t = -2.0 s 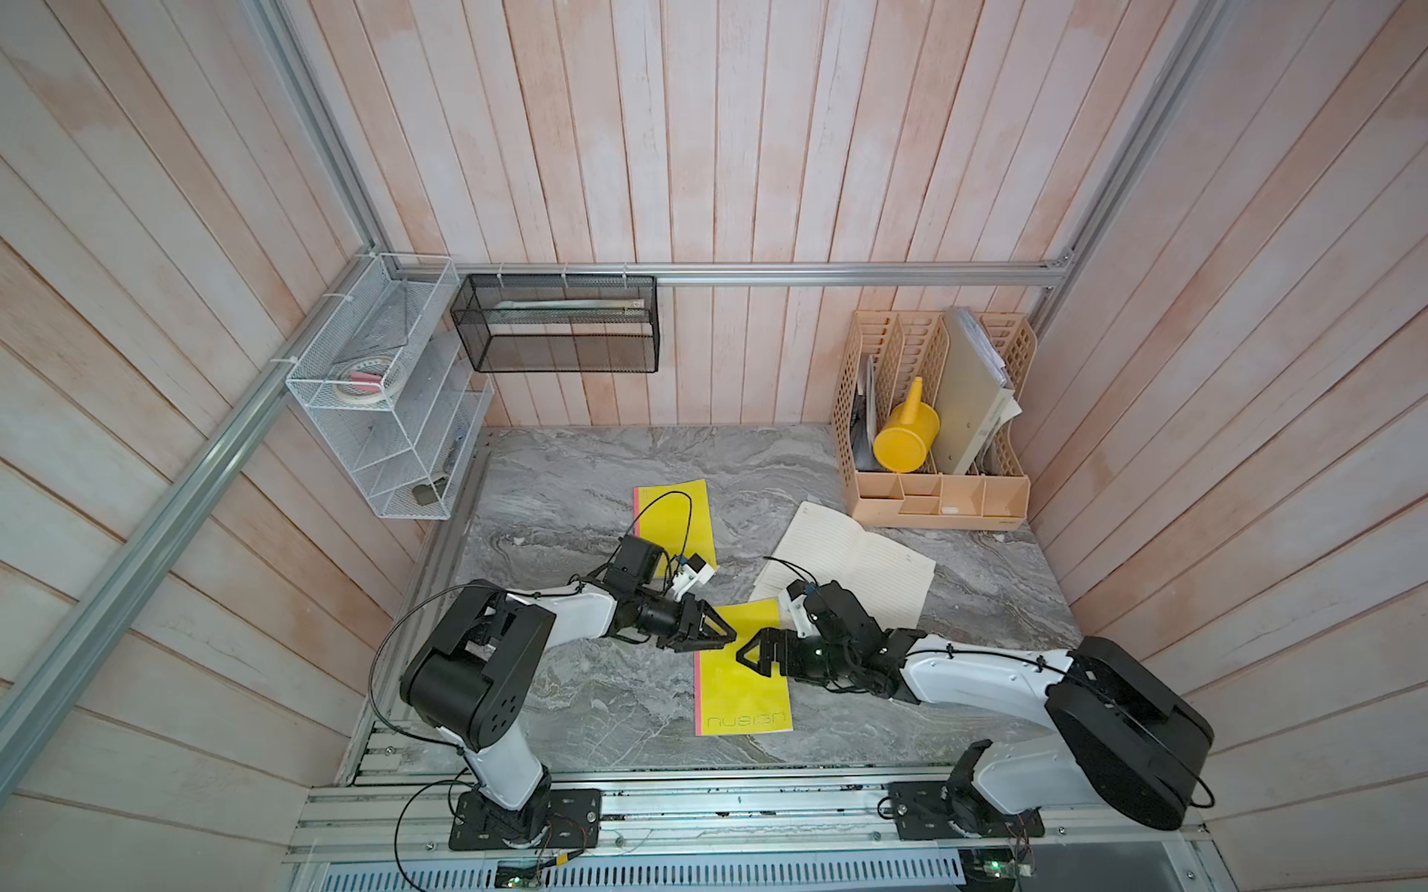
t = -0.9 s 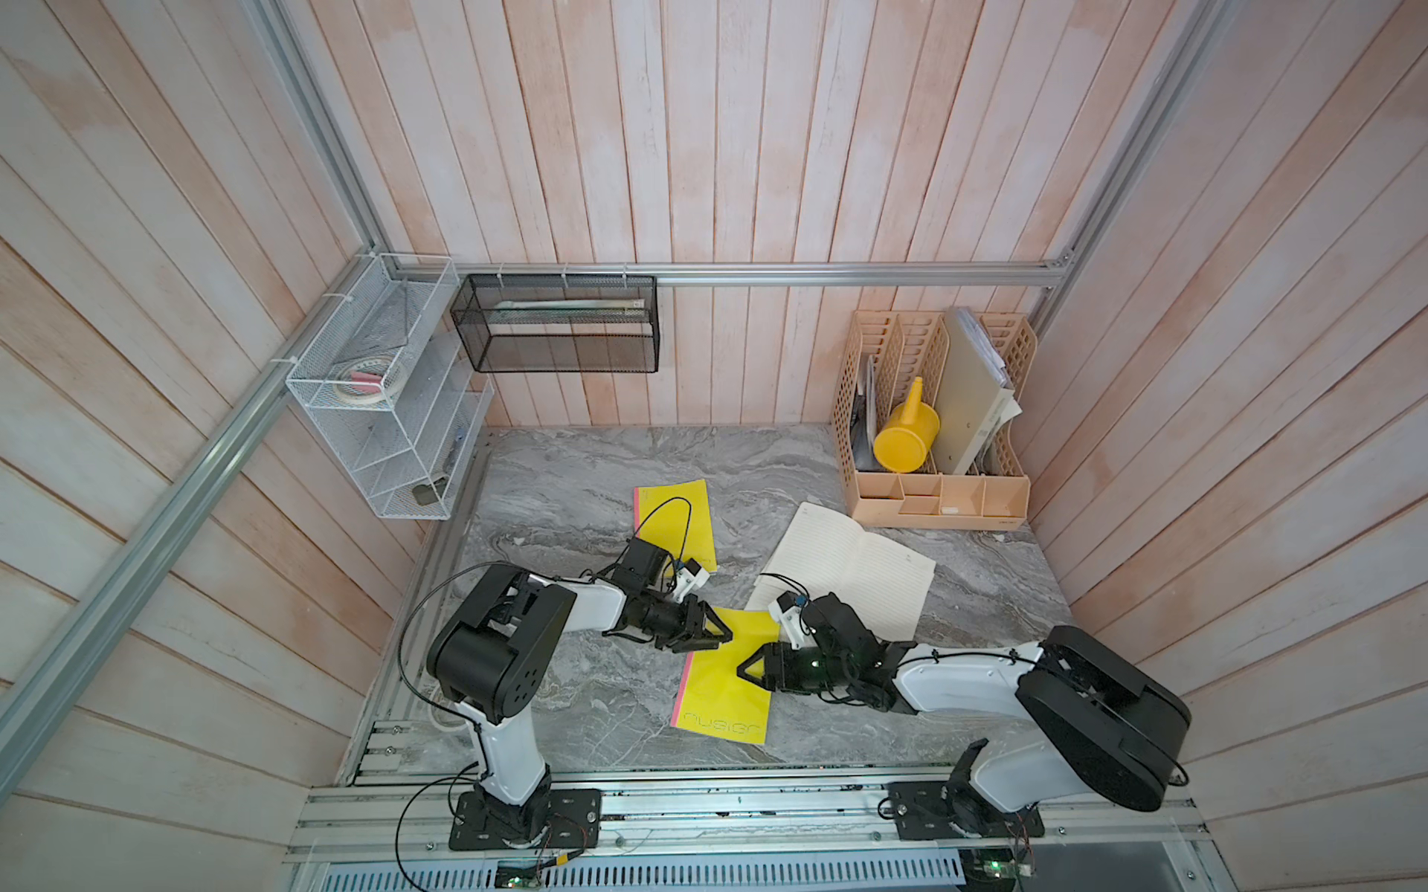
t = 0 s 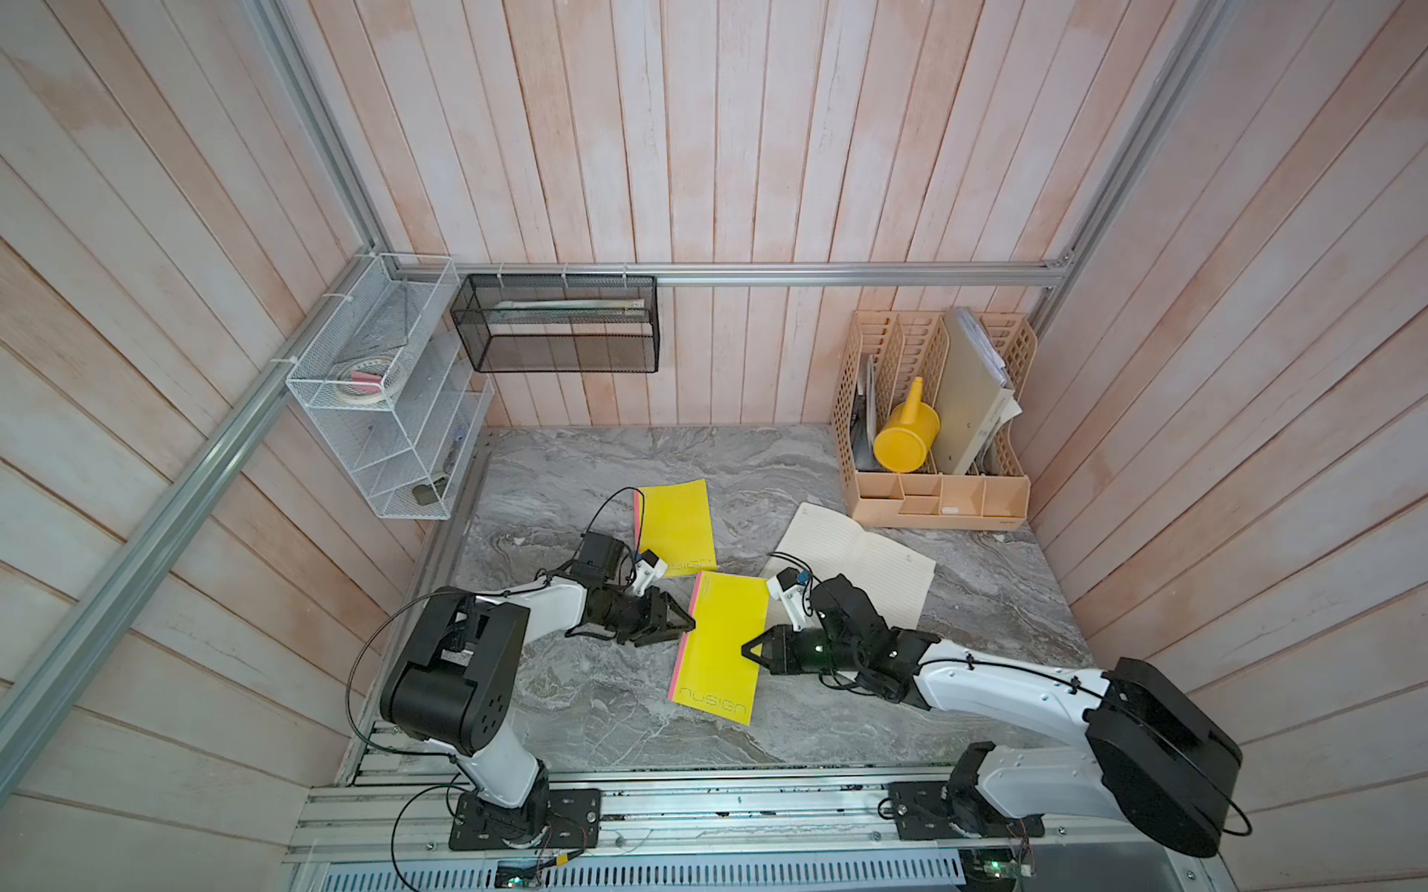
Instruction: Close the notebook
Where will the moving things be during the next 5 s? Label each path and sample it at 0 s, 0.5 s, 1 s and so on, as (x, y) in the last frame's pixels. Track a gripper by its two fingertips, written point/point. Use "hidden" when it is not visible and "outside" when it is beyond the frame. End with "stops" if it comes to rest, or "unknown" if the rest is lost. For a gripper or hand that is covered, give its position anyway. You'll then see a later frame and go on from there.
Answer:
yellow notebook with pink spine: (721, 644) (723, 636) (734, 622) (736, 542) (703, 516) (694, 504) (688, 508) (683, 520) (678, 523) stops
robot's left gripper: (681, 634)/(694, 627) (692, 631)/(698, 627) (701, 612)/(701, 611) (698, 531)/(699, 530) (668, 510)/(669, 509) (661, 496)/(662, 495) (654, 501)/(655, 500) (651, 516)/(652, 515) (644, 521)/(645, 520) (642, 525)/(645, 521) (630, 537)/(640, 527)
robot's right gripper: (742, 650)/(742, 650) (745, 642)/(746, 642) (749, 624)/(762, 625) (759, 583)/(796, 582) (786, 583)/(824, 586) (781, 590)/(818, 592) stops

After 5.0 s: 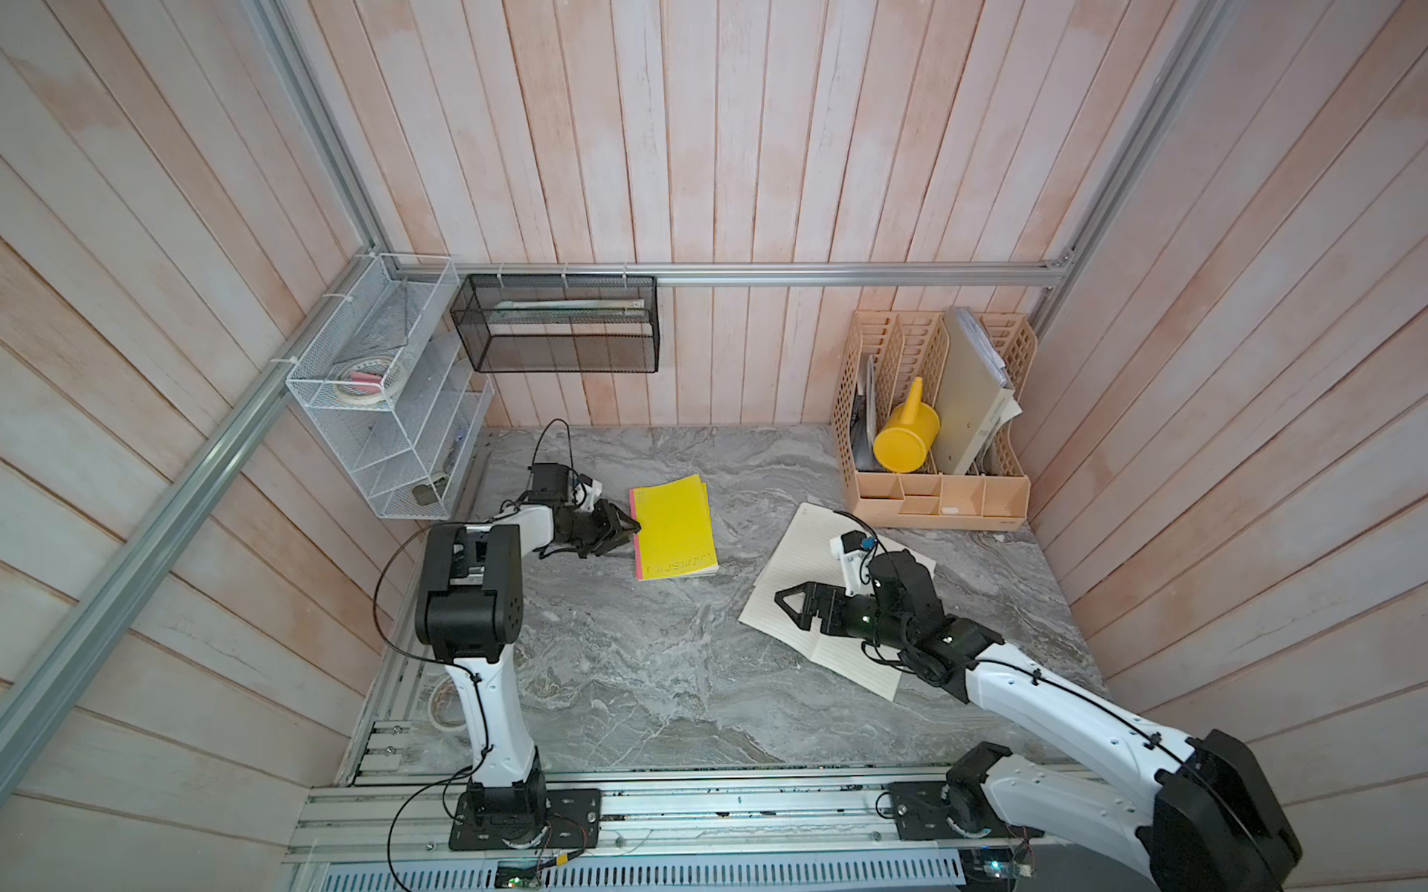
robot's left gripper: (630, 537)/(640, 527) (623, 528)/(630, 522) (632, 514)/(639, 509) (621, 510)/(630, 505) (725, 562)/(735, 557) (762, 587)/(770, 579) (774, 596)/(784, 587) (769, 592)/(778, 582) (771, 580)/(778, 568) (778, 570)/(778, 569) (776, 565)/(776, 565)
robot's right gripper: (776, 597)/(811, 601) (776, 597)/(811, 602) (779, 600)/(814, 604) (800, 591)/(838, 598) (874, 572)/(912, 595) (860, 584)/(894, 606) stops

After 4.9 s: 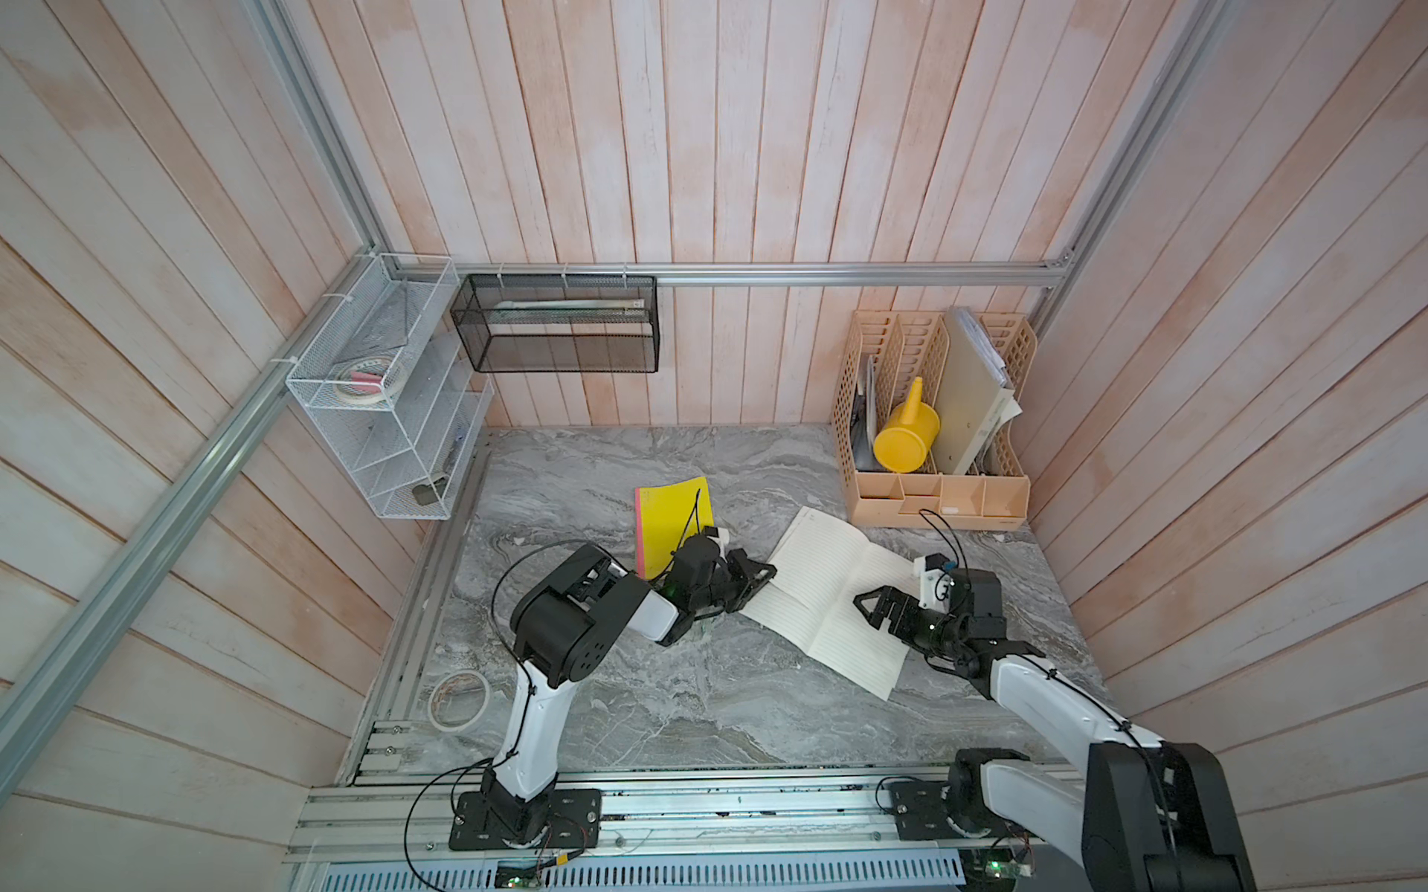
white notebook with orange stripe: (832, 600) (814, 609) (774, 620) (751, 632) (752, 637) (764, 641) (769, 646) (774, 651) stops
robot's left gripper: (775, 571)/(775, 570) (750, 575)/(750, 575) (694, 599)/(694, 599) (674, 625)/(674, 625) (690, 625)/(697, 622) (720, 628)/(731, 622) (746, 635)/(755, 626) (757, 643)/(765, 631) (754, 640)/(772, 631) (750, 649)/(771, 640) (745, 646)/(767, 638)
robot's right gripper: (857, 597)/(890, 616) (850, 582)/(883, 597) (805, 615)/(836, 627) (770, 623)/(801, 633) (768, 625)/(799, 636) (767, 625)/(799, 636) (772, 621)/(803, 631) (783, 599)/(818, 607) (773, 590)/(805, 597) (771, 591)/(803, 596) (763, 618)/(794, 626)

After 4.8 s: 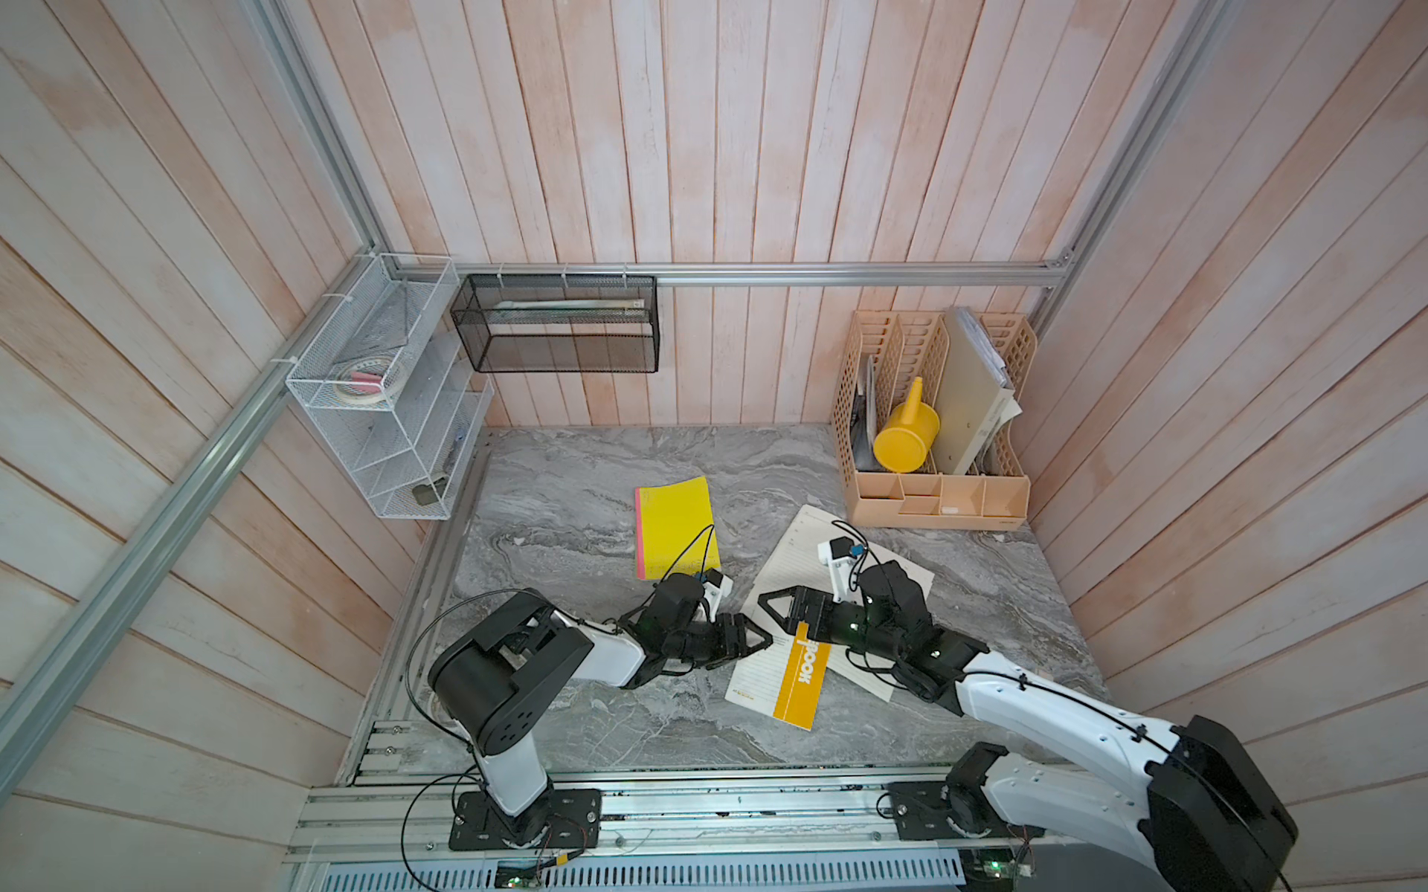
white notebook with orange stripe: (781, 658) (781, 658) (781, 658) (781, 658) (781, 658) (785, 660) (767, 610) (745, 553) (710, 524) (690, 508) (684, 514)
robot's left gripper: (749, 649)/(771, 640) (723, 635)/(746, 626) (726, 641)/(744, 635) (731, 650)/(746, 644) (741, 648)/(751, 643) (752, 647)/(752, 647) (753, 640)/(753, 640) (711, 543)/(711, 543) (669, 505)/(669, 505) (663, 502)/(663, 502) (652, 512)/(652, 511)
robot's right gripper: (760, 600)/(790, 606) (768, 636)/(799, 646) (771, 646)/(806, 658) (772, 646)/(806, 657) (772, 646)/(807, 657) (773, 645)/(807, 657) (766, 616)/(801, 625) (786, 580)/(822, 588) (791, 589)/(827, 598) stops

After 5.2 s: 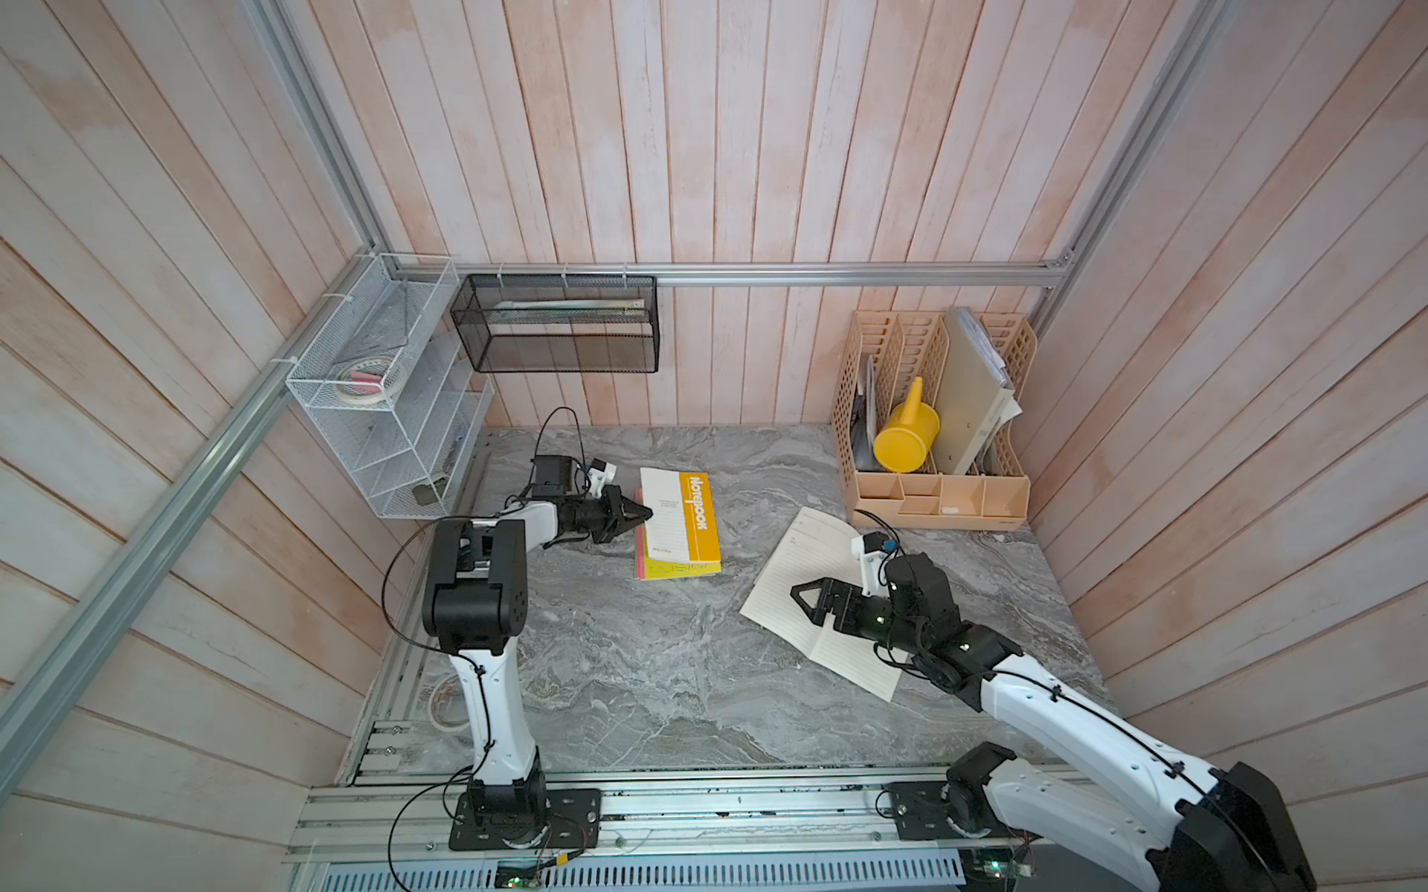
robot's left gripper: (652, 514)/(652, 514) (651, 523)/(651, 523) (651, 528)/(651, 528) (647, 532)/(650, 529) (643, 532)/(651, 523) (622, 508)/(636, 498) (658, 521)/(672, 513) (717, 606)/(731, 597) (730, 631)/(746, 621) (739, 622)/(754, 612) (755, 609)/(755, 609)
robot's right gripper: (792, 591)/(828, 601) (793, 595)/(829, 605) (794, 596)/(829, 606) (793, 597)/(829, 607) (793, 597)/(828, 607) (793, 598)/(829, 608) (817, 579)/(854, 592) (851, 599)/(887, 621) (848, 619)/(883, 641) stops

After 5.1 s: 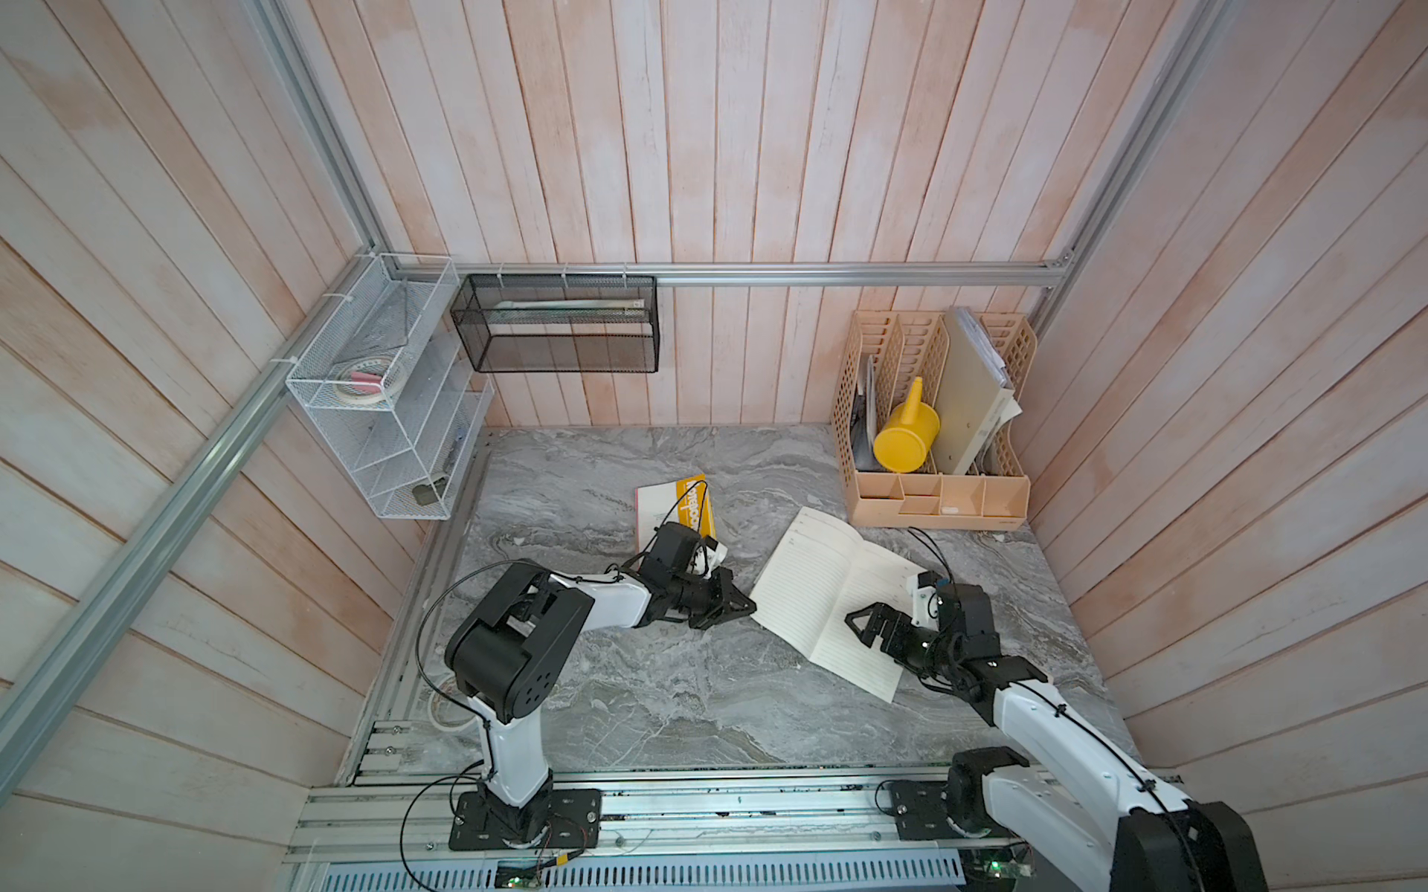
white notebook with orange stripe: (839, 602) (826, 622) (788, 618) (783, 620) (780, 623) (788, 629) (791, 633) stops
robot's left gripper: (755, 609)/(755, 609) (750, 609)/(750, 609) (712, 612)/(712, 612) (702, 615)/(702, 615) (717, 610)/(728, 602) (750, 616)/(761, 609) (770, 609)/(779, 599) (784, 616)/(791, 604) (788, 637)/(796, 624) stops
robot's right gripper: (848, 616)/(882, 638) (846, 597)/(881, 615) (826, 598)/(861, 614) (799, 606)/(831, 621) (794, 614)/(825, 629) (795, 614)/(825, 628) (801, 607)/(830, 620) (819, 593)/(850, 607) (818, 579)/(848, 593) (809, 585)/(835, 597) (793, 613)/(821, 629)

